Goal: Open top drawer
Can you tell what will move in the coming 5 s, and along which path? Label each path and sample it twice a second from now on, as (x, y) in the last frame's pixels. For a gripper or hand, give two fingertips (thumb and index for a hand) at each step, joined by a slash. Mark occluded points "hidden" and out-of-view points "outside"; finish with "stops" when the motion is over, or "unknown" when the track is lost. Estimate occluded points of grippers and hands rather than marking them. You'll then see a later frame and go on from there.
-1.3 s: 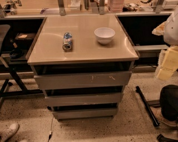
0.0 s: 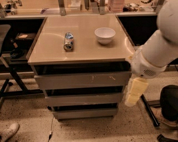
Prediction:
grey top drawer: (83, 73) (83, 73) (83, 73) (83, 73) (83, 73) (83, 73) (83, 73) (83, 73) (83, 73) (83, 75) (83, 77)
robot gripper: (129, 105)/(126, 59) (119, 106)/(117, 63) (110, 108)/(108, 67) (101, 108)/(100, 70) (96, 105)/(95, 70) (95, 101)/(95, 70) (95, 99)/(95, 70) (94, 99)/(94, 71) (93, 102)/(93, 75) (94, 105)/(93, 77) (96, 109)/(93, 79)
human hand: outside outside outside outside (1, 82)/(5, 96) outside outside (2, 93)/(5, 105) outside outside outside

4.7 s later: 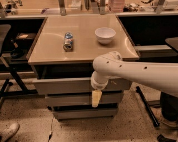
grey top drawer: (83, 76) (83, 78) (83, 80) (83, 85) (83, 90) (83, 90) (83, 90) (83, 93) (83, 94) (84, 97) (84, 97)
robot gripper: (95, 106)/(93, 77) (97, 110)/(94, 79) (99, 113)/(94, 81) (105, 122)/(98, 87) (114, 135)/(103, 96) (113, 133)/(101, 95) (109, 129)/(99, 95) (112, 135)/(100, 100) (118, 141)/(104, 103) (124, 141)/(109, 105) (129, 140)/(113, 98)

